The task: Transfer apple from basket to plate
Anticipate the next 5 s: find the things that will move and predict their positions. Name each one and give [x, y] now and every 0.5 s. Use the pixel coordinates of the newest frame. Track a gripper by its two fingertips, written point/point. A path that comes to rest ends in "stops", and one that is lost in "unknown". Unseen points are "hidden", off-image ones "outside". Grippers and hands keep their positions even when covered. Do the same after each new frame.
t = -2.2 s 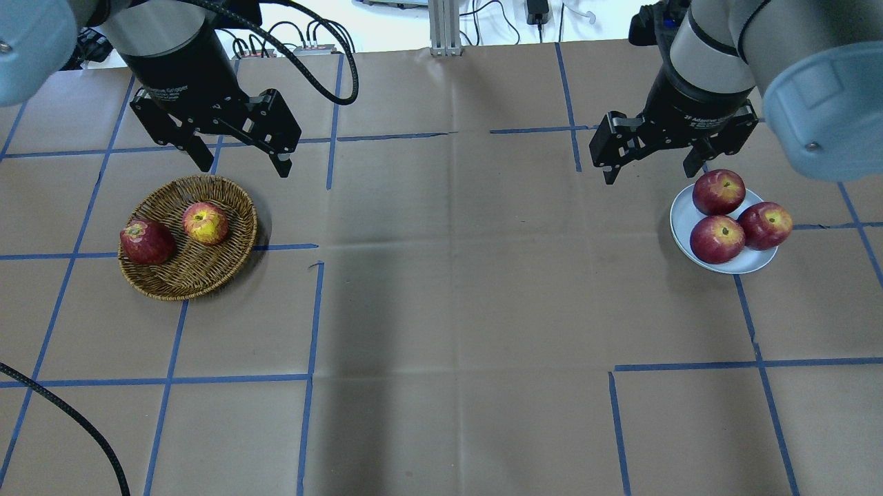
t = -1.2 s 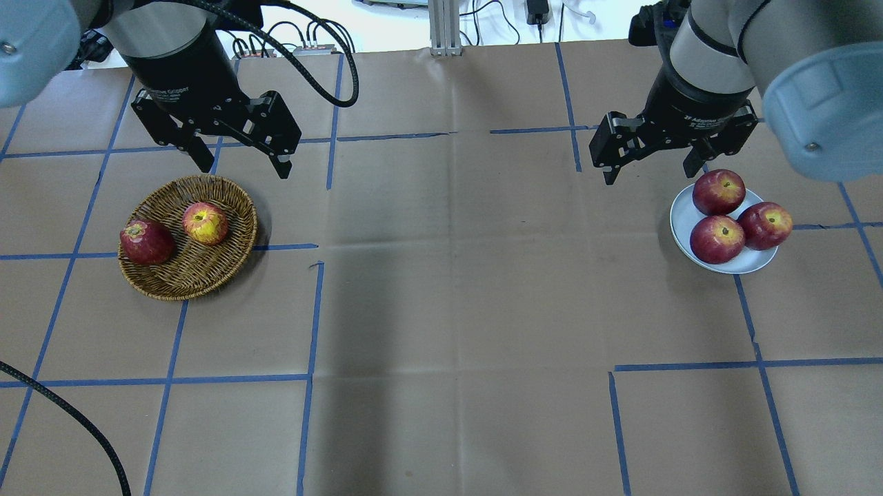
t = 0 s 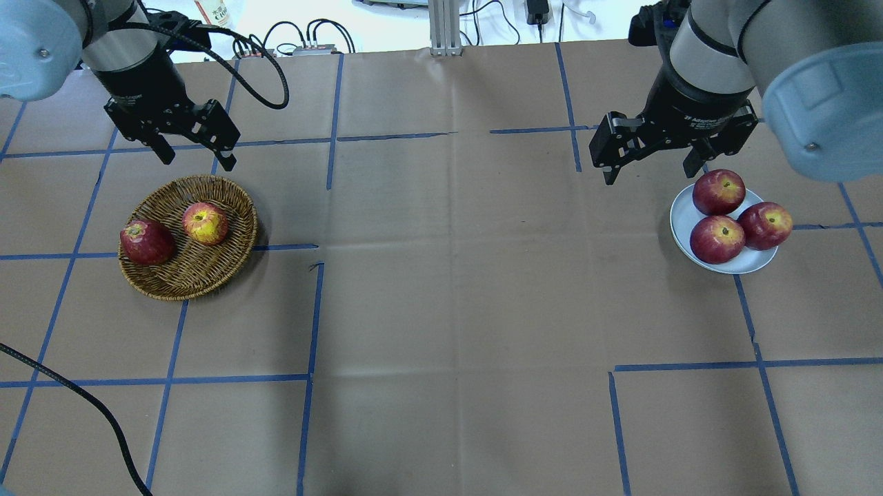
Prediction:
red-yellow apple: [206, 223] [206, 223] [206, 223] [206, 223] [206, 223] [205, 223] [204, 224] [200, 220] [197, 206] [262, 197] [358, 197]
robot's left gripper: [173, 160]/[229, 166] [152, 174]/[201, 183] [160, 184]/[201, 198] [171, 194]/[209, 210] [175, 204]/[212, 219] [178, 206]/[214, 221] [188, 220]/[224, 235] [192, 221]/[216, 231] [179, 205]/[206, 214] [245, 197]/[276, 204] [367, 189]/[399, 191]

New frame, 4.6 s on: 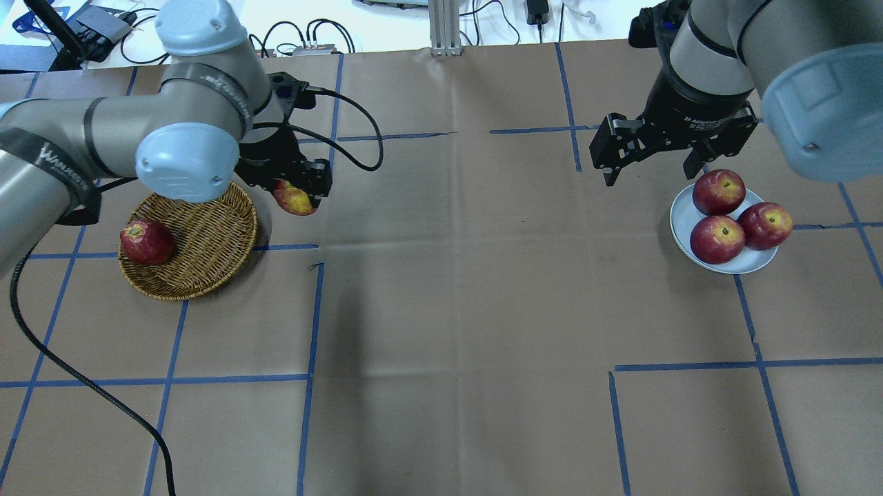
red-yellow apple: [294, 196] [384, 198] [451, 202] [450, 216] stops
robot's left gripper: [280, 197]/[312, 202] [399, 188]/[431, 190] [437, 207]/[467, 209] [436, 222]/[465, 224] [435, 227]/[465, 228] [424, 219]/[472, 221] [386, 181]/[440, 182] [242, 158]/[307, 158] [164, 157]/[238, 162] [146, 158]/[224, 163] [147, 158]/[226, 164]
robot's right gripper: [611, 178]/[685, 172] [611, 178]/[685, 172] [611, 178]/[685, 172] [611, 178]/[685, 172] [611, 178]/[685, 172] [611, 178]/[684, 172] [611, 178]/[684, 172] [605, 169]/[677, 164] [517, 151]/[585, 147] [418, 156]/[476, 156] [422, 182]/[474, 181]

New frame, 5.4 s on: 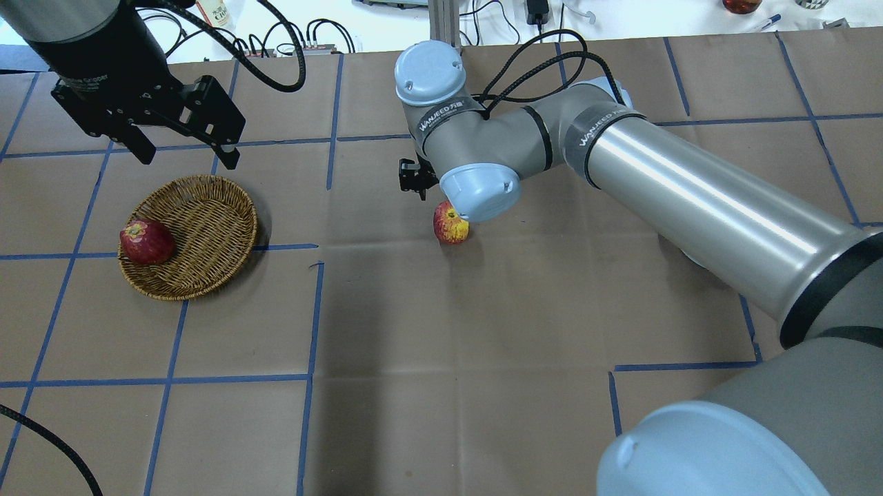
red-yellow apple: [451, 222] [451, 222] [451, 222] [452, 219] [486, 199] [641, 162] [734, 171] [779, 190] [763, 200] [751, 202] [749, 201]
robot's right gripper: [430, 196]/[480, 195] [434, 216]/[481, 216] [433, 222]/[479, 222] [441, 212]/[471, 212] [470, 170]/[505, 169] [610, 154]/[649, 149] [750, 173]/[787, 166] [753, 195]/[786, 190] [740, 205]/[773, 200] [735, 201]/[788, 193] [750, 169]/[807, 158]

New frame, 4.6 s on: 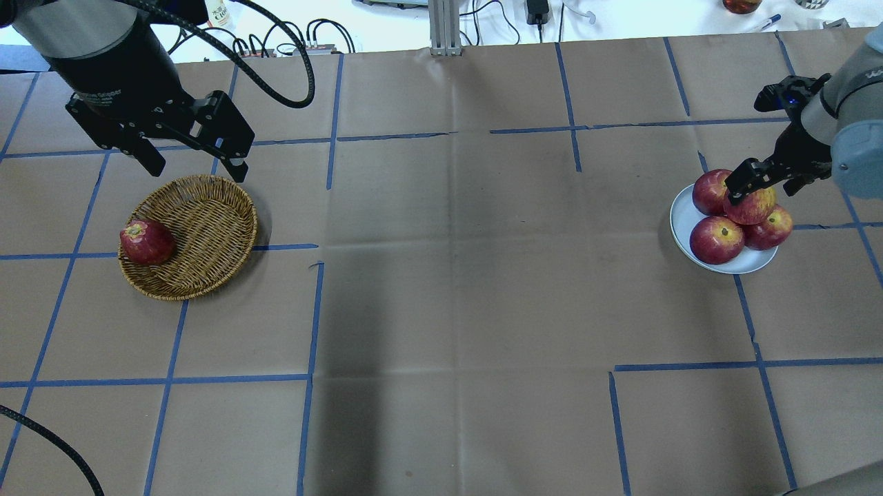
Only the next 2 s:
robot's left gripper: [165, 171]/[241, 176] [166, 171]/[242, 177] [191, 175]/[265, 184] [201, 177]/[275, 187] [201, 178]/[275, 188]
robot's right gripper: [737, 197]/[790, 188] [751, 157]/[811, 144] [701, 149]/[771, 136] [620, 178]/[695, 167] [613, 185]/[688, 173]

